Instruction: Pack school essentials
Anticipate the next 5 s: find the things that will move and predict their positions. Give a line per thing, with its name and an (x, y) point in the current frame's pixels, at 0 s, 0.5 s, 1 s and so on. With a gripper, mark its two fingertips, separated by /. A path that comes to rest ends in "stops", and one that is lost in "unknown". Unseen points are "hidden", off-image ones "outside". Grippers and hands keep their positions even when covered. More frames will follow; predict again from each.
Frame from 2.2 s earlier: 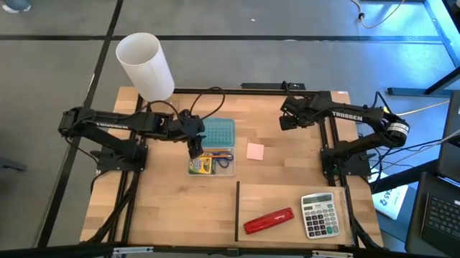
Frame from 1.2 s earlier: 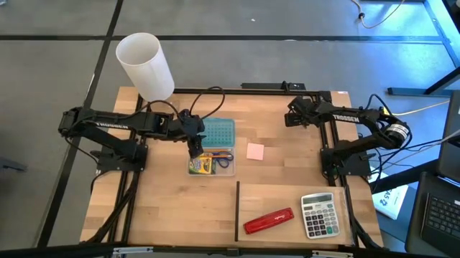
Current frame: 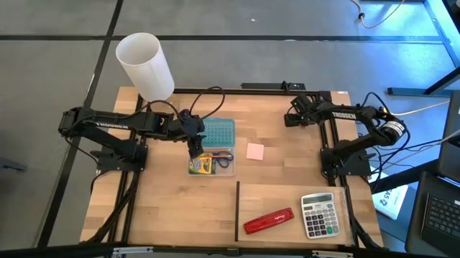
dark red pen: hidden hidden hidden hidden (275, 116) (253, 122) (234, 132) (217, 142) (215, 148) (213, 153) (213, 154)
robot's left gripper: (204, 132)/(206, 136) (204, 132)/(206, 136) (204, 132)/(206, 136) (204, 132)/(206, 137) (204, 132)/(206, 137) (204, 132)/(206, 137) (204, 134)/(205, 139) (197, 133)/(198, 139) stops
robot's right gripper: (296, 123)/(303, 122) (298, 123)/(300, 123) (296, 125)/(299, 124) (289, 123)/(291, 122) (276, 121)/(278, 119) (256, 127)/(257, 124) (235, 135)/(236, 132) (221, 145)/(221, 143) (220, 155)/(220, 153) (218, 157)/(218, 154) (217, 159)/(218, 155)

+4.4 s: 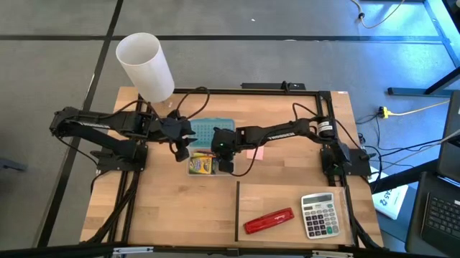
robot's left gripper: (195, 134)/(197, 139) (195, 134)/(197, 139) (195, 134)/(197, 139) (195, 140)/(196, 145) (193, 140)/(194, 145) (191, 142)/(192, 147) (198, 142)/(199, 147) (207, 143)/(207, 148) stops
robot's right gripper: (218, 156)/(218, 153) (217, 158)/(218, 155) (218, 158)/(218, 155) (216, 159)/(217, 153) (218, 152)/(219, 145) (237, 142)/(240, 136) (249, 148)/(252, 142) (256, 151)/(260, 145) (254, 149)/(260, 146) (254, 145)/(261, 143) (252, 146)/(265, 144)

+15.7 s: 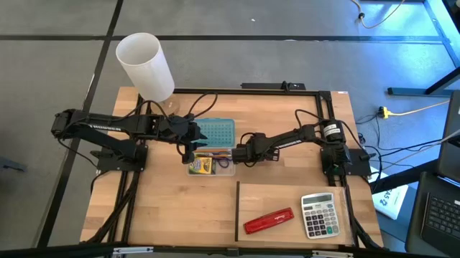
robot's left gripper: (207, 139)/(207, 145) (207, 139)/(207, 145) (207, 139)/(207, 145) (207, 139)/(207, 145) (207, 139)/(207, 145) (206, 143)/(206, 149) (203, 150)/(202, 155) stops
robot's right gripper: (251, 151)/(265, 152) (252, 156)/(266, 156) (248, 157)/(262, 153) (240, 156)/(251, 147) (225, 163)/(229, 149) (224, 169)/(225, 154) (225, 170)/(225, 156) (224, 170)/(225, 156) stops

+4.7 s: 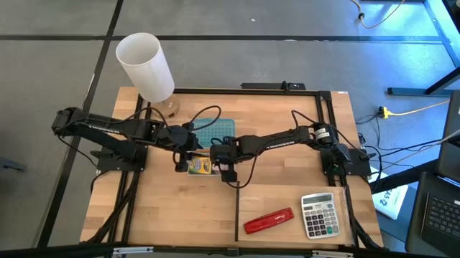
robot's left gripper: (203, 150)/(202, 155) (203, 150)/(202, 155) (203, 150)/(202, 155) (204, 149)/(203, 155) (202, 147)/(202, 150) (178, 135)/(178, 135) (162, 125)/(162, 125) (174, 136)/(174, 136) (181, 137)/(181, 137) (181, 134)/(181, 134) (188, 132)/(188, 132)
robot's right gripper: (223, 170)/(223, 153) (221, 168)/(224, 151) (224, 164)/(225, 157) (225, 156)/(225, 156) (242, 131)/(242, 131) (262, 123)/(262, 123) (261, 123)/(261, 123) (251, 129)/(251, 129) (245, 132)/(245, 132) (241, 132)/(241, 132) (238, 128)/(238, 128)

